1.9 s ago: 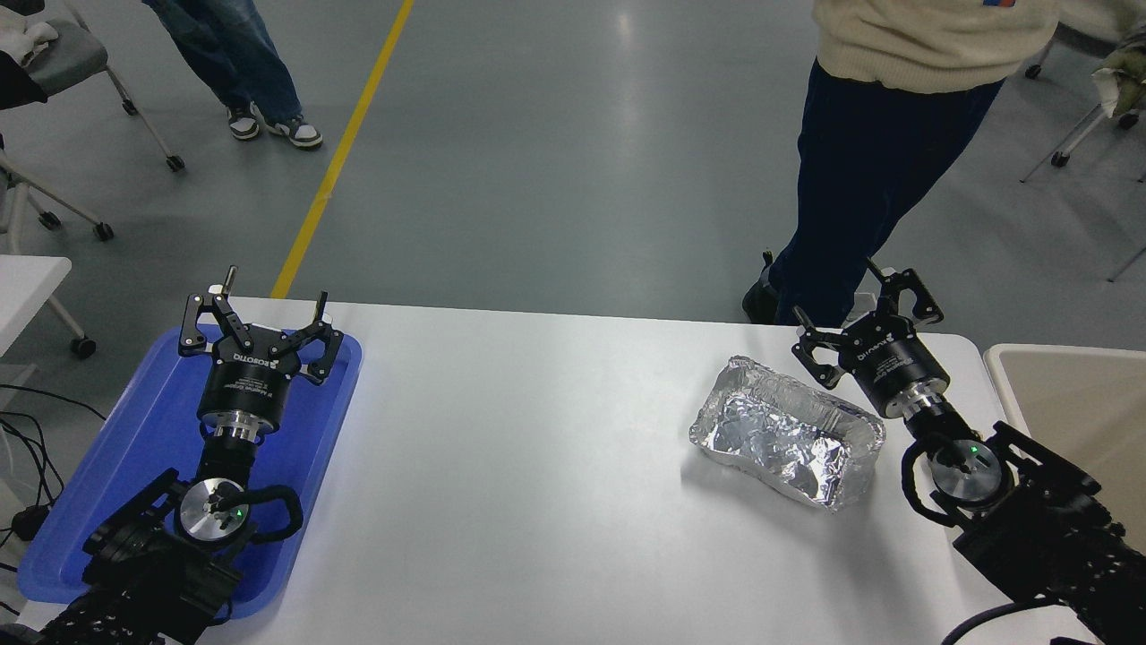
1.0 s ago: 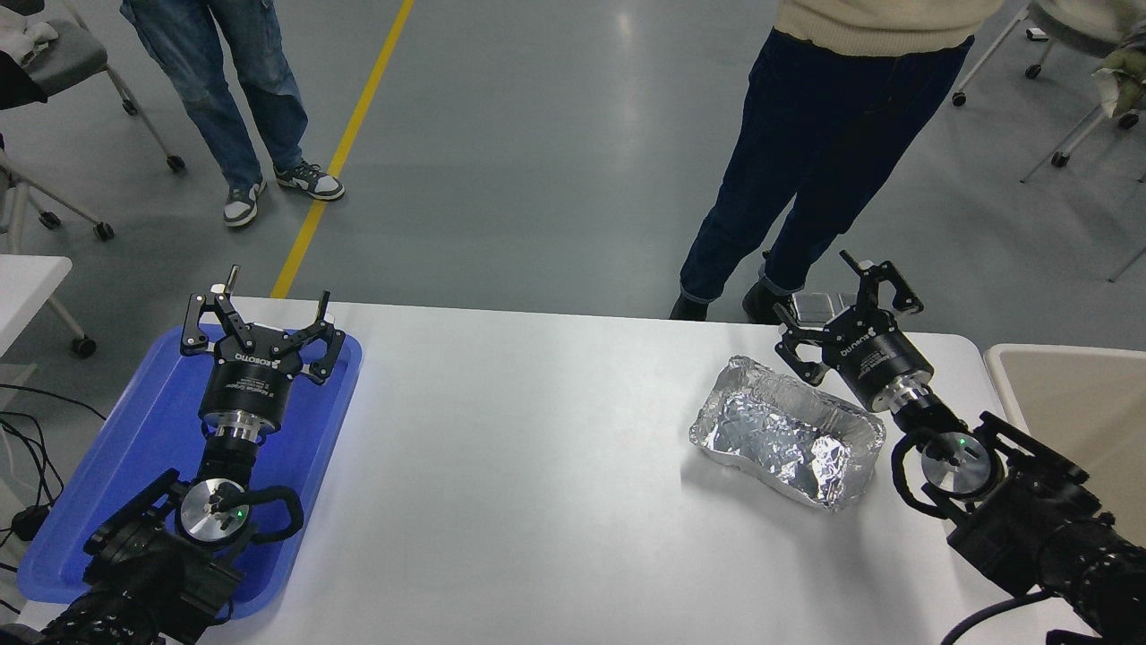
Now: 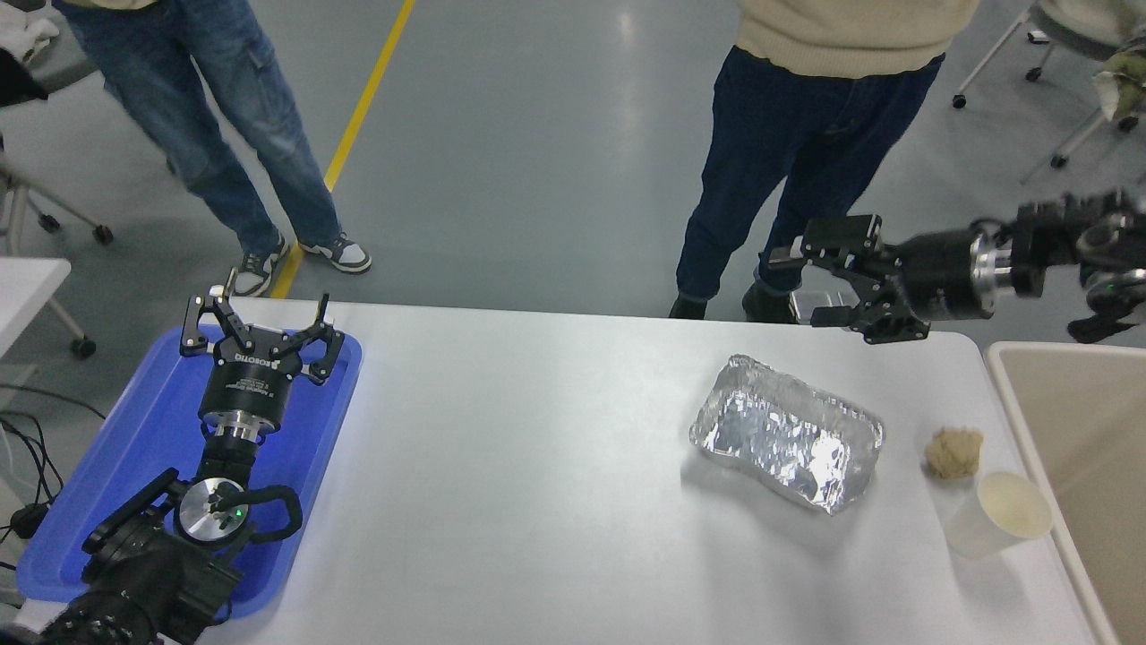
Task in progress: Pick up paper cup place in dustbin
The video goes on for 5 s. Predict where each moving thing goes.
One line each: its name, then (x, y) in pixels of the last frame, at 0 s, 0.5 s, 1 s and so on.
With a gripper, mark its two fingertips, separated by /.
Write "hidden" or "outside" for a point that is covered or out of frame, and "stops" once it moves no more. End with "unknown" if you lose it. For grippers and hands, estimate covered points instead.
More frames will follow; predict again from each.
robot's right gripper: (773, 269)/(814, 322) (825, 359)/(902, 362) (852, 411)/(946, 405) (849, 420)/(948, 419) (980, 412)/(1077, 395) (1107, 462)/outside (1079, 477)/outside (1031, 500)/(1111, 484) (1027, 518)/(1065, 511) (1029, 509)/(1029, 509) (1025, 507)/(1025, 507)

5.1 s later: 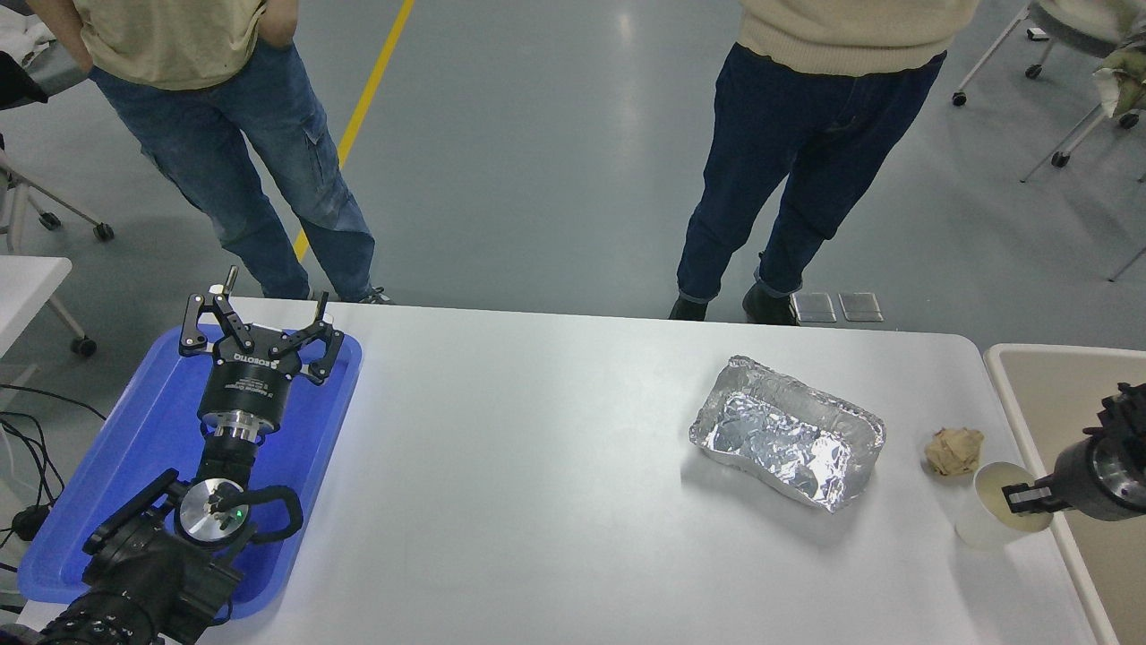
white paper cup: (1001, 505) (1036, 472) (1116, 370) (1137, 355) (1144, 355) hidden hidden (1137, 505) hidden hidden hidden
robot's right gripper: (1026, 506)/(1026, 506) (1063, 473)/(1063, 473) outside outside outside outside outside outside (1131, 506)/outside (1081, 435)/outside (1037, 416)/(1121, 440)

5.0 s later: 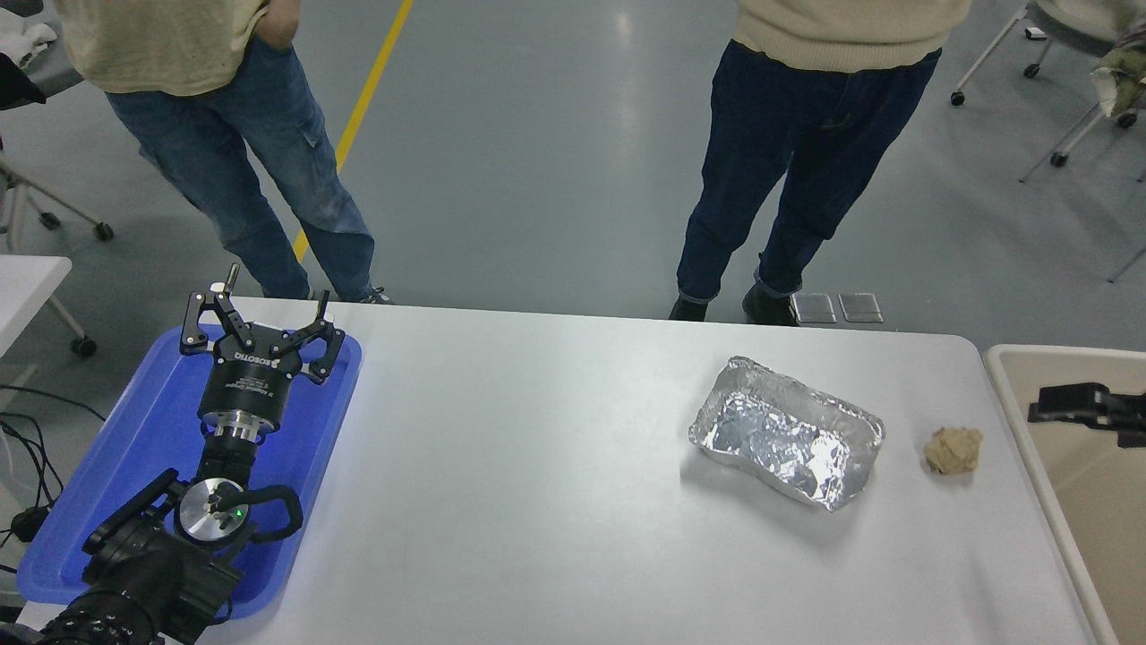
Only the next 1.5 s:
robot's right gripper: (1034, 415)/(1118, 437) (968, 366)/(1058, 364) (863, 383)/(962, 376) (845, 365)/(957, 360)

